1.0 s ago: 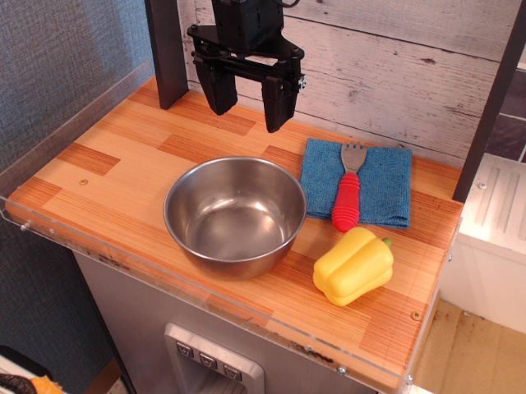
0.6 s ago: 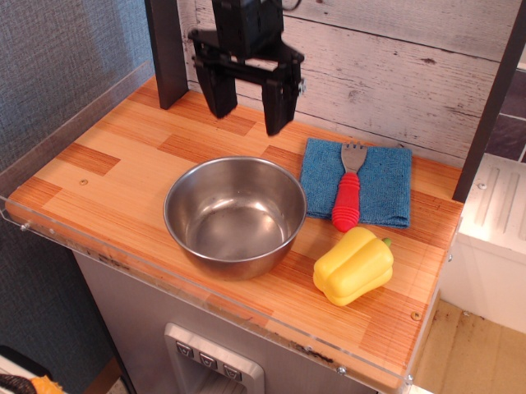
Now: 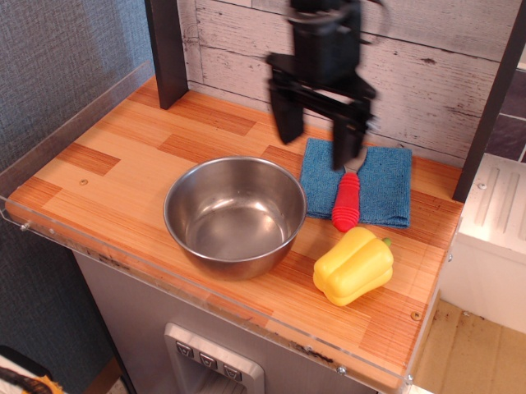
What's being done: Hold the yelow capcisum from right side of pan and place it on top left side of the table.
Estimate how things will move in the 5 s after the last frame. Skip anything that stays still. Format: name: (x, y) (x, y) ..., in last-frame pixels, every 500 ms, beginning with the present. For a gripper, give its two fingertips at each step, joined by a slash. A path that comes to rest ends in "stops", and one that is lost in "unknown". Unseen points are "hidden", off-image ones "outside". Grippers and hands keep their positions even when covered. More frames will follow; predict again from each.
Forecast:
yellow bell pepper: (353, 266) (354, 266) (355, 268) (359, 274) (355, 275) (333, 166) (219, 92) (162, 95) (153, 99) (171, 118) (176, 124)
black robot gripper: (290, 140)/(344, 166) (340, 182)/(392, 215) (346, 236)/(394, 273) (344, 258)/(391, 301) (341, 258)/(384, 300) (318, 152)/(364, 186) (205, 81)/(254, 98) (142, 92)/(190, 101) (131, 94)/(178, 103) (141, 114)/(189, 121) (140, 90)/(193, 99)

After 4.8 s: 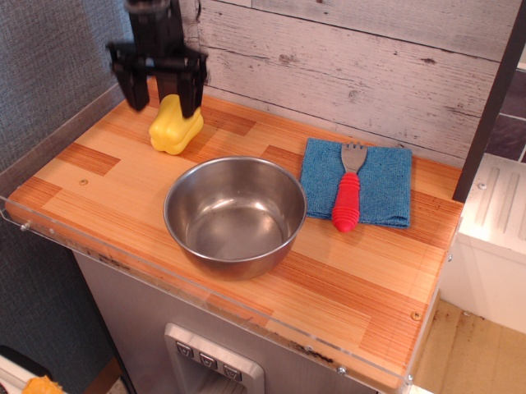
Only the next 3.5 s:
black robot gripper: (139, 108)/(189, 115) (142, 62)/(199, 75) (158, 68)/(215, 79) (157, 71)/(212, 82) stops

